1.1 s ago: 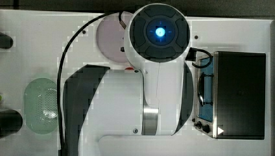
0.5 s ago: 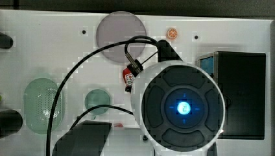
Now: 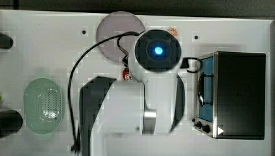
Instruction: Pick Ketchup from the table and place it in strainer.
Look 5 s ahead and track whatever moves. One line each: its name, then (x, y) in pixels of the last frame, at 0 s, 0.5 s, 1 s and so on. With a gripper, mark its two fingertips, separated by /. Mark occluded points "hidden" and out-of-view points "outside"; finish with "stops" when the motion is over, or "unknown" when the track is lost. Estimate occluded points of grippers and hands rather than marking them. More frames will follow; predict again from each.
red ketchup bottle: (129, 79) hidden hidden hidden hidden hidden hidden hidden hidden (63, 93) (40, 98)
gripper: (154, 84)/(133, 68) (146, 81)/(125, 76) (142, 74)/(122, 74) (140, 84)/(123, 86) (139, 89)/(122, 92) (138, 88)/(125, 90) (139, 87)/(127, 89) (135, 79)/(120, 82) (107, 85)/(89, 87) (60, 103)/(43, 103) (40, 107)/(22, 105)

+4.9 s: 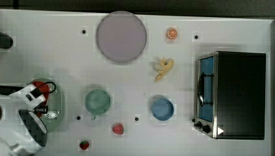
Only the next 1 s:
gripper: (42, 108)/(25, 107) (49, 108)/(28, 105) (63, 110)/(43, 105)

